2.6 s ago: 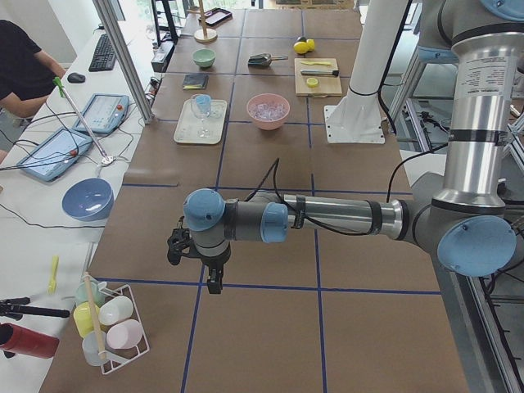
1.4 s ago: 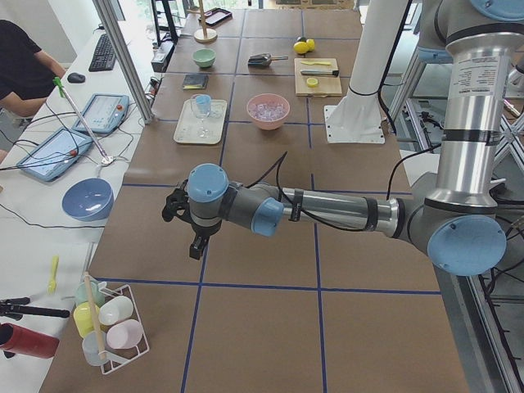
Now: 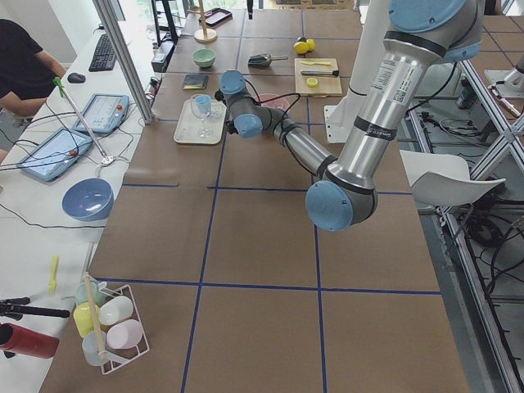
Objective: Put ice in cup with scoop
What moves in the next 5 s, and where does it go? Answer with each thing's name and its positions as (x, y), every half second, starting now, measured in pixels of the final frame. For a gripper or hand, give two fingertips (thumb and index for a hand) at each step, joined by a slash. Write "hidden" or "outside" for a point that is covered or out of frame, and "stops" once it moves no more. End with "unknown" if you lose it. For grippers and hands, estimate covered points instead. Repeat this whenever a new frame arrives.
metal scoop: (264, 60) (264, 60) (264, 60) (264, 60) (264, 60) (264, 60) (264, 60) (264, 60) (262, 57) (258, 50) (254, 43)
robot's left gripper: (237, 132)/(254, 119) (236, 125)/(254, 114) (234, 128)/(252, 117) (234, 122)/(253, 112) (234, 120)/(253, 111) (234, 120)/(253, 111) (234, 117)/(253, 108) (234, 116)/(253, 107) (234, 114)/(253, 105) (234, 113)/(253, 104) (234, 109)/(254, 101)
robot's right gripper: (252, 20)/(252, 15) (257, 37)/(260, 31) (269, 50)/(271, 44) (278, 61)/(280, 53) (282, 69)/(284, 60) (283, 69)/(285, 61) (279, 68)/(282, 60) (278, 66)/(280, 60) (278, 62)/(279, 60) (274, 54)/(275, 53) (268, 47)/(269, 45)

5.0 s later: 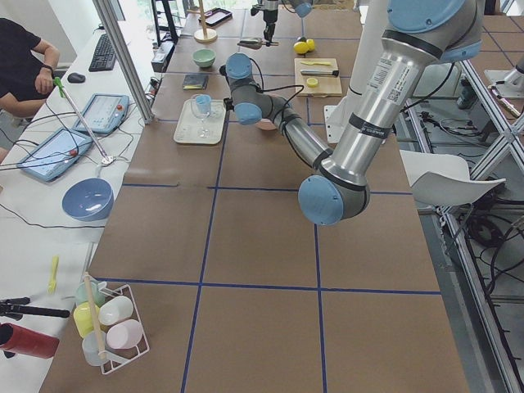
metal scoop: (255, 43) (246, 36) (238, 28) (242, 30) (246, 32) (250, 34) (254, 37) (259, 41) (263, 45) (266, 50) (267, 55)
hand on the left: outside outside (10, 100)/(6, 106) (18, 101)/(17, 107) (26, 102)/(27, 108) (32, 102)/(36, 108) (32, 103)/(36, 109) (32, 103)/(36, 109) (32, 103)/(36, 109) (25, 102)/(30, 108) (17, 101)/(22, 107)
hand on the right: (37, 87)/(41, 93) (19, 90)/(21, 99) (2, 93)/(1, 105) (8, 97)/(9, 107) (14, 101)/(18, 109) (20, 104)/(25, 111) (20, 105)/(25, 112) (20, 105)/(25, 112) (20, 105)/(25, 113) (13, 103)/(18, 112) (6, 102)/(10, 111)
robot's left gripper: (234, 109)/(254, 101) (234, 108)/(254, 99) (234, 108)/(254, 99) (234, 107)/(254, 99) (237, 112)/(256, 105) (248, 124)/(268, 118) (257, 130)/(276, 126) (261, 131)/(279, 128) stops
robot's right gripper: (268, 47)/(269, 46) (258, 40)/(259, 39) (255, 32)/(255, 31) (254, 27)/(253, 25) (261, 29)/(259, 27) (267, 30)/(265, 29) (265, 24)/(261, 23) (270, 26)/(266, 25) (272, 29)/(268, 28) (274, 32)/(270, 31) (276, 37)/(272, 37)

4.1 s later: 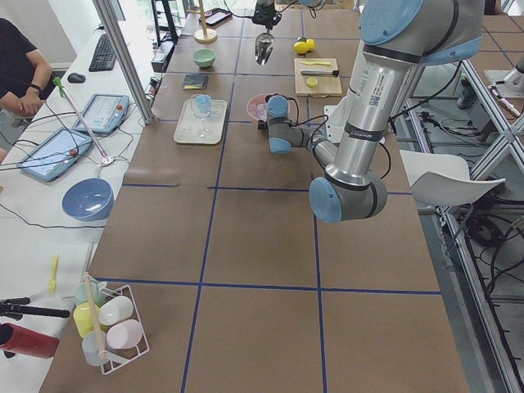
metal scoop: (264, 46) (266, 51) (267, 57) (268, 61) (268, 64) (268, 67) (268, 72) (270, 77) (271, 82) (272, 87) (273, 89)
hand on the left: (32, 103)/(36, 109) (24, 102)/(28, 108) (15, 101)/(20, 107) (21, 96)/(26, 103) (31, 91)/(36, 97) (41, 85)/(46, 92) (49, 83)/(53, 89) (54, 83)/(57, 87) stops
hand on the right: (20, 105)/(25, 113) (12, 103)/(16, 112) (4, 101)/(8, 111) (11, 96)/(16, 105) (24, 89)/(31, 96) (37, 83)/(45, 88) (44, 80)/(52, 84) (47, 79)/(55, 83) (50, 78)/(58, 81) (54, 76)/(62, 79) outside
robot's right gripper: (272, 29)/(268, 29) (275, 33)/(271, 32) (276, 39)/(272, 38) (276, 44)/(272, 43) (275, 47)/(271, 46) (274, 48)/(271, 48) (274, 51)/(270, 51) (276, 56)/(272, 56) (276, 61)/(272, 61) (277, 63)/(273, 63) (279, 65)/(275, 65)

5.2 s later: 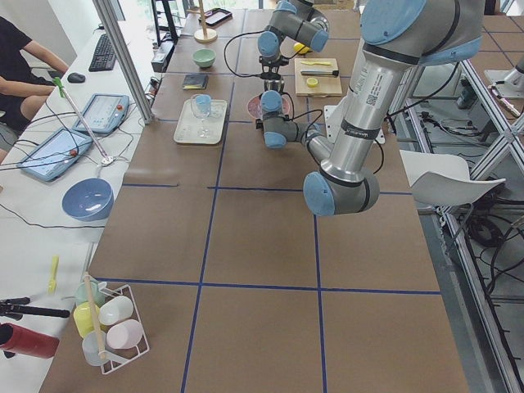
metal scoop: (273, 90) (273, 91) (272, 92) (271, 93) (270, 94) (269, 94) (267, 94) (265, 93) (264, 91) (262, 88) (261, 85)
robot's left gripper: (264, 128)/(282, 126) (264, 126)/(282, 124) (263, 123)/(282, 121) (262, 122)/(280, 120) (260, 121)/(279, 119) (259, 120)/(278, 118) stops
robot's right gripper: (279, 66)/(274, 65) (278, 67)/(274, 67) (277, 71)/(273, 70) (276, 74)/(272, 74) (275, 77)/(270, 77) (273, 80)/(269, 80) (270, 80)/(266, 80) (268, 83)/(264, 82) (267, 86)/(263, 85) (268, 83)/(264, 83) (266, 79)/(263, 79)

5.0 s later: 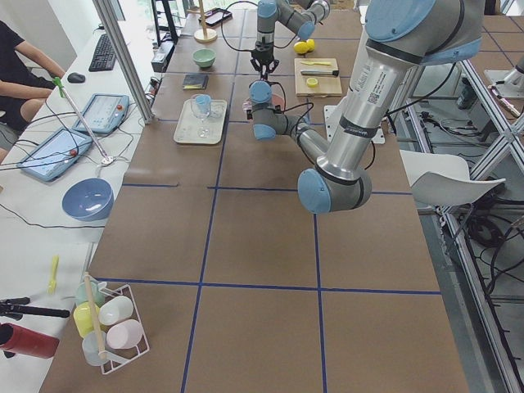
metal scoop: (261, 86) (255, 77) (248, 68) (241, 59) (230, 54) (221, 55) (215, 64) (216, 71) (217, 77) stops
robot's left gripper: (255, 119)/(274, 117) (251, 122)/(270, 119) (242, 126)/(262, 123) (227, 132)/(247, 127) (201, 150)/(222, 142) (190, 180)/(211, 169) (191, 198)/(211, 185) stops
robot's right gripper: (267, 80)/(263, 79) (264, 71)/(260, 70) (259, 62)/(255, 62) (252, 54)/(249, 54) (246, 45)/(243, 44) (238, 50)/(235, 48) (234, 59)/(231, 57) (234, 67)/(232, 65) stops

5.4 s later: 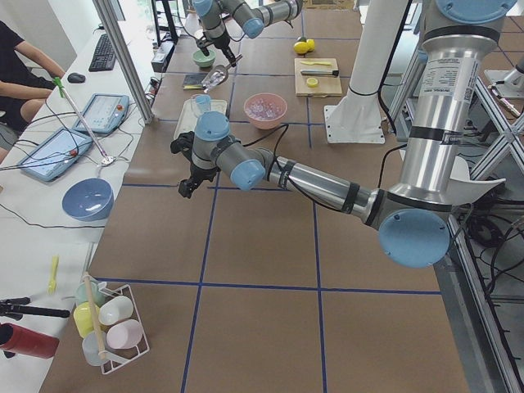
metal scoop: (217, 76) (217, 76) (217, 75) (220, 70) (228, 57) (235, 45) (243, 38) (252, 42) (262, 47) (265, 52) (266, 56)
robot's left gripper: (188, 196)/(209, 181) (188, 195)/(209, 181) (188, 194)/(209, 180) (188, 194)/(209, 180) (188, 196)/(208, 181) (189, 202)/(209, 186) (195, 211)/(214, 194) (197, 215)/(216, 198) stops
robot's right gripper: (235, 66)/(234, 64) (236, 65)/(234, 63) (235, 66)/(233, 63) (235, 65)/(233, 63) (236, 58)/(234, 56) (246, 39)/(245, 37) (264, 30)/(263, 27) (274, 31)/(274, 29) (279, 45)/(279, 42) (281, 53)/(281, 50) (282, 56)/(282, 54)

